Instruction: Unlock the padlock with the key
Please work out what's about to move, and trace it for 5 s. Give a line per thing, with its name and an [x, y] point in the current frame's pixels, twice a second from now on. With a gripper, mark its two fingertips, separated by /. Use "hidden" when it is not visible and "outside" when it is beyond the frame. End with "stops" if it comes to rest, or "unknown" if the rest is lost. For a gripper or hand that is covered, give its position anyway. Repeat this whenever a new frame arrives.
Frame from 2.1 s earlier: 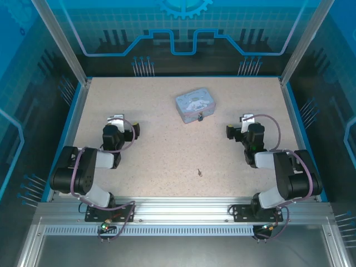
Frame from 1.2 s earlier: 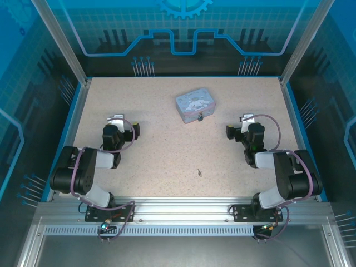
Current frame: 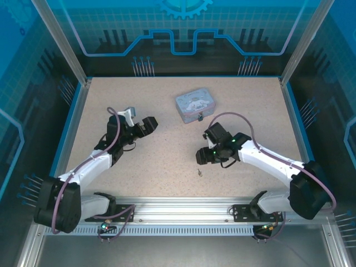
small metal key: [200, 173] [200, 173] [200, 173] [200, 173] hidden hidden [186, 125] [186, 123] stops
robot's left gripper: [144, 126]/[156, 121] [147, 127]/[159, 121] [147, 129]/[158, 123] [147, 129]/[158, 123] [146, 128]/[158, 122] [148, 126]/[159, 121] [170, 118]/[176, 117] [181, 122]/[185, 121] [183, 122]/[186, 121] [185, 121]/[185, 121] [185, 115]/[185, 115]
robot's right gripper: [200, 159]/[212, 158] [197, 172]/[205, 171] [197, 174]/[203, 173] [200, 174]/[202, 174] [200, 172]/[200, 172] [198, 160]/[198, 160] [190, 130]/[190, 130] [188, 126]/[188, 126] [188, 126]/[188, 126] [188, 127]/[188, 127] [190, 123]/[196, 121]

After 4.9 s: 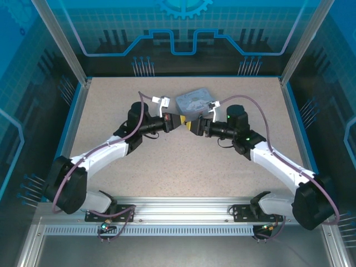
small metal key: [185, 122] [187, 115] [189, 109] [189, 109] [189, 109] [188, 110] [188, 110] [188, 110] [187, 110] [188, 115] [204, 123]
robot's left gripper: [185, 118]/[185, 118] [186, 103]/[186, 104] [188, 107]/[188, 107] [188, 107]/[188, 107] [188, 107]/[188, 107] [188, 107]/[188, 107] [188, 106]/[188, 106] [188, 106]/[188, 106] [188, 106]/[188, 106] [187, 103]/[189, 110] [181, 94]/[190, 99]
robot's right gripper: [188, 125]/[193, 124] [196, 116]/[199, 107] [188, 115]/[188, 109] [186, 114]/[186, 112] [187, 116]/[188, 112] [188, 115]/[188, 113] [187, 114]/[187, 112] [187, 113]/[187, 111] [187, 112]/[187, 112] [189, 118]/[189, 118] [213, 124]/[213, 124]

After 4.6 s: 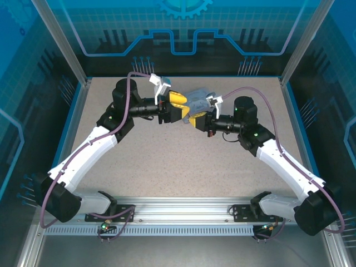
small metal key: [189, 116] [208, 125] [224, 132] [224, 132] [225, 133] [225, 133] [225, 133] [225, 133] [224, 133] [222, 132] [201, 119]
light blue tin box: [195, 105] [195, 105] [195, 105] [195, 106] [194, 114] [191, 126] [191, 126] [191, 126] [191, 125] [190, 120] [190, 118]
small blue padlock: hidden hidden [200, 117] [200, 119] [196, 127] [190, 141] [189, 141] [189, 141] [188, 140] [184, 133] [183, 131]
robot's left gripper: [186, 100]/[189, 109] [183, 97]/[193, 101] [202, 100]/[211, 103] [202, 106]/[212, 110] [199, 116]/[207, 121] [193, 131]/[199, 136] [186, 135]/[192, 139] [181, 132]/[189, 136] [179, 132]/[187, 135] [175, 120]/[184, 123] [170, 128]/[179, 131]
robot's right gripper: [191, 119]/[191, 119] [217, 129]/[218, 129] [224, 136]/[224, 136] [225, 137]/[225, 137] [225, 137]/[225, 137] [224, 138]/[225, 138] [224, 138]/[224, 138] [224, 138]/[225, 138] [224, 138]/[225, 138] [224, 137]/[224, 137] [201, 126]/[201, 126]

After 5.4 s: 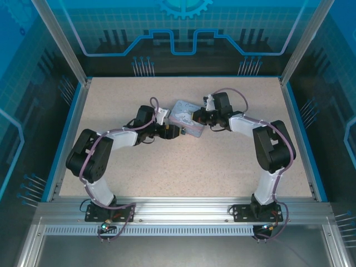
small metal key: [192, 113] [192, 113] [192, 113] [192, 114] [194, 114] [194, 114] [194, 114] [195, 114] [199, 114] hidden hidden
small blue padlock: [183, 131] [183, 131] [184, 131] hidden hidden hidden hidden hidden hidden [192, 132] [191, 133]
robot's left gripper: [171, 129]/[180, 131] [176, 134]/[184, 136] [178, 132]/[186, 134] [181, 129]/[189, 132] [186, 130]/[191, 133] [186, 130]/[191, 131] [187, 129]/[191, 130] [187, 129]/[189, 129] [188, 132]/[191, 131] stops
robot's right gripper: [192, 118]/[192, 118] [192, 119]/[192, 119] [192, 119]/[192, 119] [193, 119]/[194, 119] [194, 119]/[194, 119] [194, 119]/[194, 119] [194, 119]/[195, 119] [195, 119]/[195, 119] [203, 122]/[203, 122] [198, 141]/[198, 141] [200, 140]/[200, 140]

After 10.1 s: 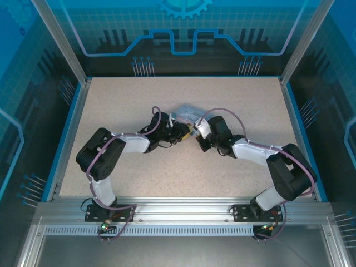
robot's left gripper: [190, 134]/[191, 132] [190, 132]/[191, 130] [190, 132]/[191, 130] [189, 131]/[190, 129] [187, 130]/[188, 128] [187, 132]/[189, 130] [189, 142]/[193, 137] [179, 144]/[183, 137] [181, 143]/[183, 138] [184, 143]/[186, 139] [186, 141]/[187, 137]
robot's right gripper: [198, 137]/[198, 137] [198, 135]/[198, 135] [197, 135]/[197, 135] [195, 133]/[195, 133] [191, 131]/[191, 131] [192, 135]/[192, 135] [193, 140]/[193, 140] [192, 142]/[192, 142] [190, 143]/[191, 143] stops

